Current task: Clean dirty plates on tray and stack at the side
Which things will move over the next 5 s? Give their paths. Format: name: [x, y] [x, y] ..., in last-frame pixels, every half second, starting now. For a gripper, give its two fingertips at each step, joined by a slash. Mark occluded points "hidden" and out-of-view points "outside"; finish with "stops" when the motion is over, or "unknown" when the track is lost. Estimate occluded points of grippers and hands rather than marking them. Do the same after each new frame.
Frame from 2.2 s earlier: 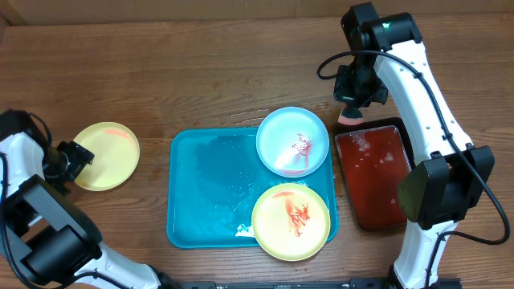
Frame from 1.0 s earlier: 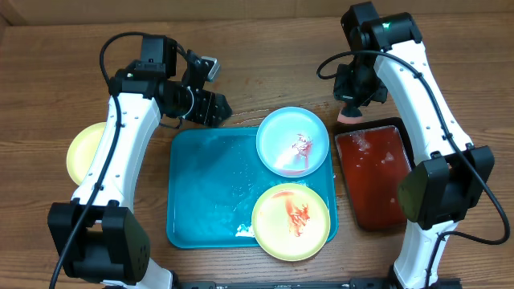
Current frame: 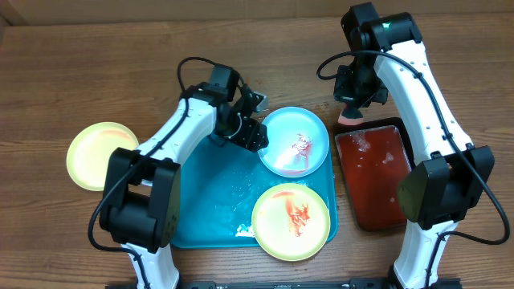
light blue plate: [293, 141] [293, 141] [293, 141] [290, 155] [265, 161] [259, 150] [260, 147] [259, 147] [256, 147] [256, 147] [255, 151]
yellow plate: [291, 222] [291, 222] [291, 222] [290, 230] [289, 235] [296, 221] [297, 217] stops
pink and green sponge: [350, 116] [351, 117] [351, 117] [351, 117] [345, 116] [292, 136] [268, 150] [257, 144] [259, 160] [275, 154] [255, 160]
teal tray: [251, 187] [251, 187] [251, 187] [251, 187] [251, 187] [255, 175] stops
robot's left gripper: [248, 136]/[267, 143] [249, 142]/[269, 147] [248, 138]/[274, 146] [260, 146]/[260, 146] [227, 156]/[227, 156] [223, 146]/[223, 146] [227, 144]/[227, 144] [226, 142]/[226, 142] [224, 142]/[224, 142] stops
robot's right gripper: [354, 104]/[354, 104] [354, 105]/[354, 105] [354, 105]/[354, 105] [354, 105]/[354, 105] [348, 103]/[348, 103] [288, 122]/[288, 122] [264, 150]/[264, 150] [256, 131]/[256, 131] [260, 150]/[260, 150] [278, 146]/[278, 146] [244, 156]/[244, 156]

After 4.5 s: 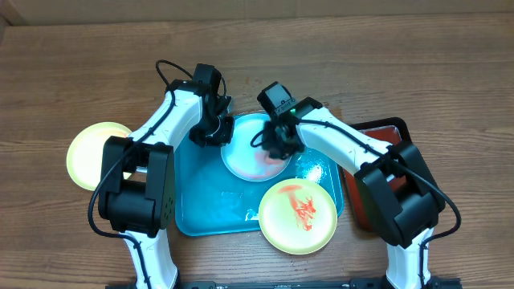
pink and green sponge: [275, 154] [255, 160] [263, 155] [268, 149] [258, 148] [249, 147] [267, 148] [283, 151] [258, 161] [256, 159] [279, 141]
robot's right gripper: [278, 146]/[278, 146] [244, 156]/[244, 156] [271, 147]/[271, 147] [285, 150]/[286, 150] [246, 164]/[246, 164] [247, 143]/[247, 144] [284, 131]/[284, 131] [288, 149]/[288, 149] [243, 166]/[243, 166] [262, 150]/[262, 150] [283, 137]/[283, 137]

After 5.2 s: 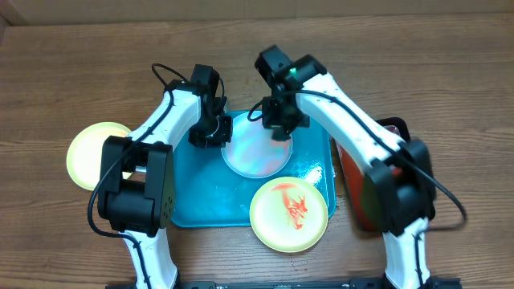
light blue plate: [257, 144] [245, 140] [226, 132] [228, 128] [223, 114] [218, 112] [214, 110] [215, 111] [217, 122] [182, 137] [114, 149]
pink and green sponge: [280, 136] [329, 138] [350, 152] [353, 157] [353, 157] [353, 157] [353, 157] [352, 157] [351, 157] [348, 158] [346, 159]
robot's left gripper: [223, 145]/[223, 145] [212, 132]/[212, 132] [188, 128]/[188, 128] [194, 120]/[194, 120] [199, 110]/[199, 110] [204, 103]/[204, 103] [201, 101]/[201, 102] [201, 101]/[201, 102] [209, 121]/[210, 121] [142, 130]/[143, 130] [89, 177]/[89, 177]
robot's right gripper: [284, 124]/[284, 124] [342, 121]/[342, 121] [360, 147]/[360, 147] [360, 147]/[360, 147] [359, 147]/[359, 147] [359, 147]/[359, 147] [359, 147]/[359, 147] [359, 147]/[359, 147] [357, 147]/[357, 147] [355, 148]/[355, 148] [352, 148]/[352, 148]

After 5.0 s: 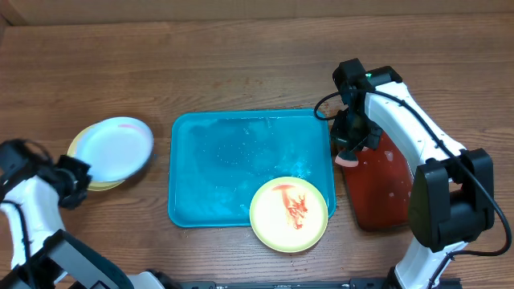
light blue plate: [114, 149] [98, 151] [101, 154] stops
yellow plate: [288, 214] [288, 214] [288, 214] [288, 214] [288, 214] [288, 214] [288, 214] [290, 214] [296, 210] [293, 198] [280, 173]
pink and green sponge: [346, 159] [346, 159] [346, 159] [346, 159] [346, 159] [346, 159] [346, 158] [345, 158] [345, 158] [345, 158] [332, 154]
robot's left gripper: [89, 177]/[89, 177] [75, 181]/[75, 181] [71, 192]/[80, 166] [150, 157]/[166, 145] [224, 171]/[251, 168] [239, 212]/[260, 209] [240, 230]/[257, 223] [248, 223]/[262, 217] [263, 224]/[263, 224] [260, 210]/[260, 210] [230, 173]/[230, 173]

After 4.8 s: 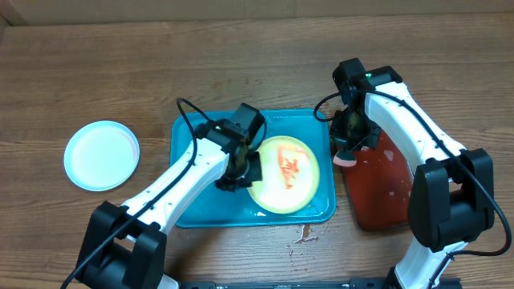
yellow plate: [283, 174] [276, 171] [270, 168] [271, 168] [272, 169] [273, 169] [272, 167] [275, 165] [279, 163] stops
pink and green sponge: [345, 158] [314, 148] [279, 142] [261, 160] [281, 171] [280, 174] [262, 173] [266, 177] [282, 180] [286, 161] [279, 155]
robot's left gripper: [245, 182]/[246, 182] [232, 171]/[232, 171] [237, 168]/[237, 168] [237, 167]/[238, 167] [240, 167]/[240, 167] [240, 167]/[240, 167] [239, 167]/[239, 167] [239, 167]/[239, 167] [245, 168]/[245, 168] stops
robot's right gripper: [349, 147]/[349, 147] [332, 140]/[332, 140] [275, 136]/[275, 136] [264, 158]/[264, 158] [282, 171]/[282, 171] [289, 155]/[290, 155] [263, 154]/[263, 154] [267, 183]/[267, 183] [293, 176]/[293, 176] [302, 153]/[302, 153] [273, 143]/[273, 143]

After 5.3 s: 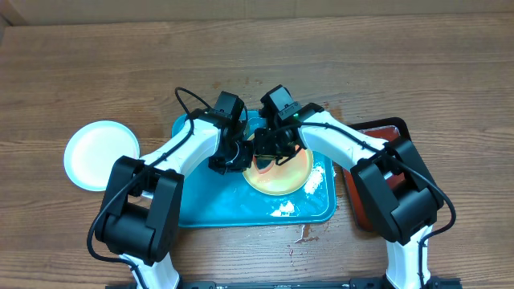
yellow plate: [277, 161] [277, 161] [274, 165] [271, 169] [271, 169] [267, 167] [251, 157] [234, 146] [233, 138] [230, 120] [222, 116]
pink and green sponge: [263, 163] [288, 148] [280, 164] [270, 180] [270, 184] [302, 164] [330, 145] [358, 127] [357, 161] stops
robot's left gripper: [242, 169]/[243, 169] [242, 169]/[242, 169] [238, 169]/[239, 169] [236, 168]/[236, 168] [236, 168]/[236, 168] [236, 168]/[236, 168] [227, 168]/[228, 168] [196, 146]/[196, 146] [195, 128]/[196, 128] [205, 115]/[206, 115] [209, 104]/[209, 104]
robot's right gripper: [259, 155]/[259, 155] [295, 142]/[295, 142] [300, 165]/[300, 165] [257, 179]/[257, 179] [276, 182]/[276, 182] [293, 158]/[293, 158] [320, 113]/[320, 113] [362, 117]/[362, 117] [361, 151]/[361, 151] stops

